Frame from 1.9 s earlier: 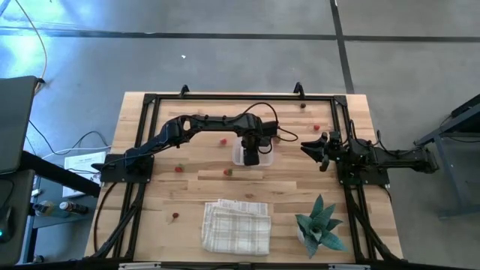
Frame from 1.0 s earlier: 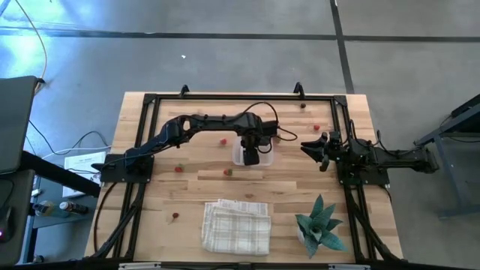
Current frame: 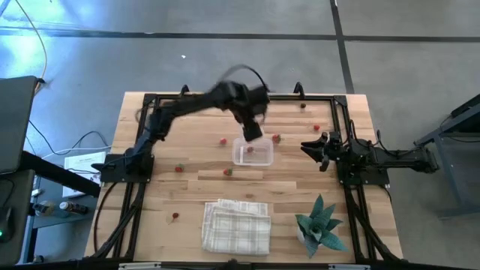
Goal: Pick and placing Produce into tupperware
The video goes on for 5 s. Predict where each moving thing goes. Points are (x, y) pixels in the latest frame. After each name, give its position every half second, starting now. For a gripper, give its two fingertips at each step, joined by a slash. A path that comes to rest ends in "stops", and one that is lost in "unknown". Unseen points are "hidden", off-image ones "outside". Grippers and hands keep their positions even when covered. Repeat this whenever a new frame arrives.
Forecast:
robot's left gripper: (250, 121)/(253, 128) (229, 86)/(234, 92) (209, 97)/(215, 100) (208, 113)/(216, 114) (210, 127)/(217, 126) (219, 138)/(226, 136) (220, 141)/(227, 138) (221, 143)/(227, 139) (218, 144)/(224, 141) (212, 149)/(218, 146) (210, 148)/(216, 144)

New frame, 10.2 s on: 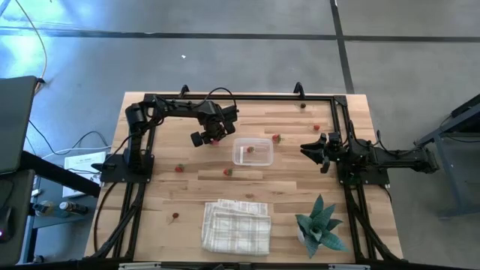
robot's left gripper: (212, 145)/(218, 143) (212, 145)/(218, 143) (213, 144)/(217, 143) (217, 139)/(222, 138) (235, 120)/(240, 120) (262, 98)/(266, 100) (264, 126)/(266, 130) (261, 146)/(261, 151) (261, 148)/(262, 152) (258, 152)/(258, 156) (258, 152)/(258, 156)

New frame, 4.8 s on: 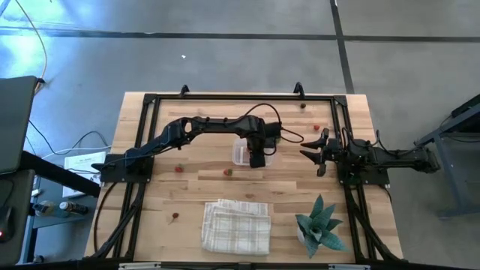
robot's left gripper: (258, 152)/(258, 156) (257, 155)/(257, 159) (256, 154)/(256, 158) (255, 152)/(255, 158) (258, 148)/(258, 154) (247, 146)/(248, 151) (240, 140)/(243, 145) (221, 117)/(226, 122) (186, 140)/(191, 143) (179, 152)/(184, 156) (174, 160)/(176, 166)

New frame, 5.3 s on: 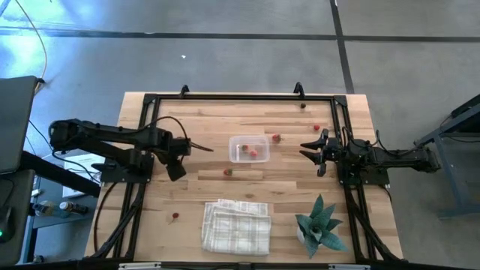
robot's left gripper: (174, 162)/(176, 167) (175, 165)/(177, 170) (173, 166)/(175, 171) (176, 166)/(178, 171) (179, 168)/(180, 173) (179, 167)/(181, 173) (181, 167)/(184, 175) stops

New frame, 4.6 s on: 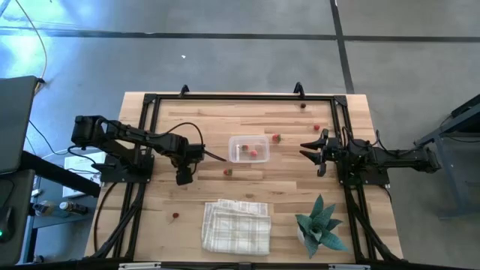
robot's left gripper: (185, 165)/(186, 173) (184, 164)/(185, 173) (184, 166)/(185, 172) (184, 166)/(185, 172) (192, 164)/(193, 170) (223, 146)/(225, 153) (244, 135)/(246, 142) (240, 149)/(241, 156) (237, 149)/(238, 156) (237, 153)/(237, 160) (243, 150)/(244, 156)

